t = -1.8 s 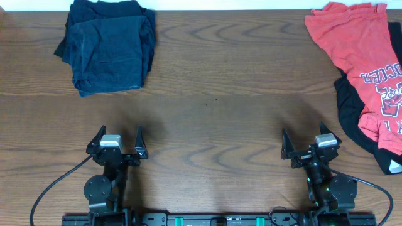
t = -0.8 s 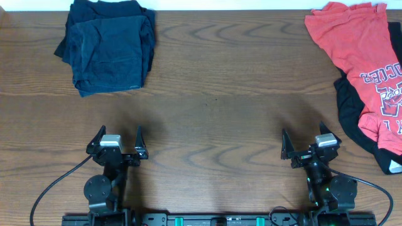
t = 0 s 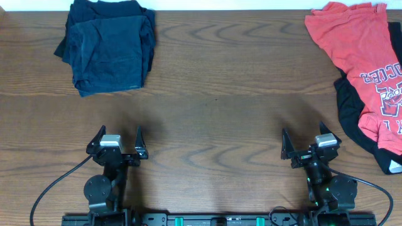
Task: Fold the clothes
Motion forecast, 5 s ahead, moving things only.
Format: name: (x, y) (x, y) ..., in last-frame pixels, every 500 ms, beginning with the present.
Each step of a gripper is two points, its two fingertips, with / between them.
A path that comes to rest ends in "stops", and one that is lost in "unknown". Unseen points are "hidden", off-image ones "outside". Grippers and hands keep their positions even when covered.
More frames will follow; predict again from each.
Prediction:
red t-shirt: (367, 64) (367, 64) (367, 64) (367, 64) (367, 64) (367, 64) (367, 64) (367, 64) (367, 64) (363, 54) (342, 44)
robot's left gripper: (108, 126)/(141, 126) (108, 126)/(141, 126) (105, 122)/(139, 122) (93, 96)/(130, 95) (93, 79)/(128, 74) (108, 89)/(138, 81) (112, 93)/(141, 84) (112, 91)/(140, 82) (112, 90)/(140, 81) stops
robot's right gripper: (284, 129)/(318, 122) (284, 129)/(318, 122) (299, 120)/(339, 114) (314, 85)/(358, 82) (316, 41)/(357, 38) (301, 66)/(326, 67) (355, 92)/(379, 111) (371, 114)/(385, 129) (367, 112)/(378, 122) (374, 103)/(374, 103) (378, 23)/(378, 23)

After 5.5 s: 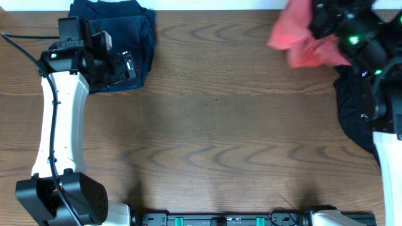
red t-shirt: (312, 36) (264, 80) (246, 109) (262, 114) stops
robot's left gripper: (110, 79)/(138, 70) (104, 80)/(132, 69) (104, 80)/(132, 69) (105, 80)/(133, 70) (167, 111)/(186, 119) (187, 143)/(203, 150) (207, 153)/(214, 158) (204, 161)/(211, 165) (200, 157)/(210, 162) (199, 162)/(212, 168) (205, 160)/(205, 160)
robot's right gripper: outside (228, 7)/(228, 7) (339, 11)/(339, 11) (317, 39)/(317, 39) (322, 45)/(322, 45) (322, 46)/(322, 46) (321, 46)/(322, 46) (320, 46)/(323, 47) stops

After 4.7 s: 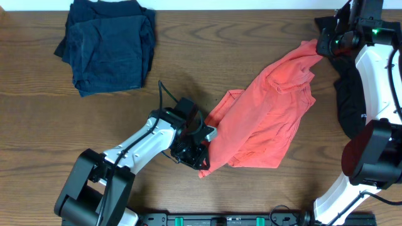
red t-shirt: (259, 115) (261, 112) (257, 105) (252, 101) (244, 104) (235, 112) (226, 118) (224, 117) (222, 115) (219, 114) (218, 113)
robot's left gripper: (206, 167)/(209, 168) (206, 124)/(207, 125) (197, 82)/(197, 83) (199, 62)/(200, 62) (192, 84)/(193, 84) (163, 125)/(163, 125) (176, 115)/(176, 115) (163, 99)/(164, 99) (151, 96)/(152, 96) (148, 93)/(148, 93) (147, 93)/(148, 93)
robot's right gripper: (318, 45)/(325, 47) (318, 44)/(325, 46) (318, 44)/(325, 46) (318, 44)/(325, 46) (317, 47)/(325, 49) (317, 47)/(325, 49) (318, 45)/(325, 47) (317, 46)/(325, 48) (309, 52)/(317, 54) (283, 78)/(291, 79) (276, 82)/(284, 83)

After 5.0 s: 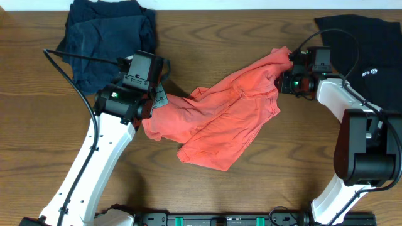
red t-shirt: (218, 113) (218, 113) (218, 113) (222, 109) (236, 96) (239, 80) (212, 90) (207, 112) (218, 110) (226, 85) (226, 68)
robot's left gripper: (147, 93)/(148, 93) (148, 93)/(148, 93) (147, 93)/(148, 93) (147, 93)/(147, 93) (125, 75)/(126, 75) (98, 60)/(99, 60) (48, 61)/(49, 61) outside (28, 41)/(29, 41) (53, 15)/(55, 15) (91, 0)/outside
robot's right gripper: (276, 82)/(284, 83) (276, 84)/(283, 84) (280, 83)/(280, 83) (313, 54)/(313, 54) (380, 22)/(380, 22) outside outside outside outside outside outside

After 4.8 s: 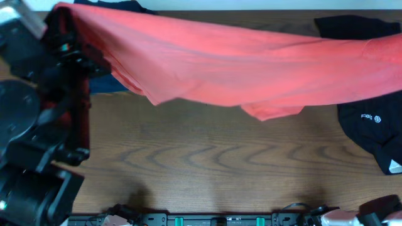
red t-shirt: (225, 64) (227, 75) (238, 89) (258, 105) (273, 79) (259, 72) (253, 72) (249, 74) (247, 77) stops
robot's left gripper: (66, 5)/(68, 4) (89, 6)/(90, 6) (44, 49)/(45, 49) (116, 18)/(117, 17) (124, 14)/(125, 14) (143, 3)/(144, 2) (155, 1)/(156, 1) outside (131, 8)/(163, 1) (108, 40)/(146, 35) (113, 67)/(149, 63)
robot's right gripper: outside outside outside outside outside outside outside outside outside (359, 1)/(398, 11) (309, 42)/(343, 48)

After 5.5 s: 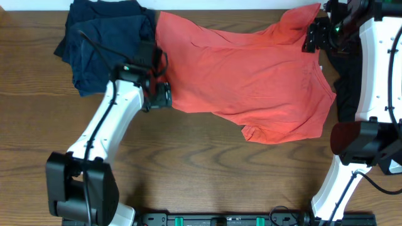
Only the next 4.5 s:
red t-shirt: (246, 77) (246, 77) (246, 77) (245, 78) (240, 83) stops
robot's left gripper: (138, 102)/(165, 102) (157, 104)/(169, 106) (161, 102)/(171, 104) (164, 111)/(164, 111) (145, 131)/(146, 131) (143, 122)/(144, 122) (140, 94)/(142, 94) stops
robot's right gripper: (303, 49)/(331, 52) (304, 49)/(329, 52) (304, 50)/(329, 52) (304, 50)/(329, 52) (303, 57)/(329, 60) (301, 59)/(329, 62) (314, 84)/(346, 89) (269, 123)/(295, 124) (244, 142)/(261, 140) (257, 150)/(257, 150)

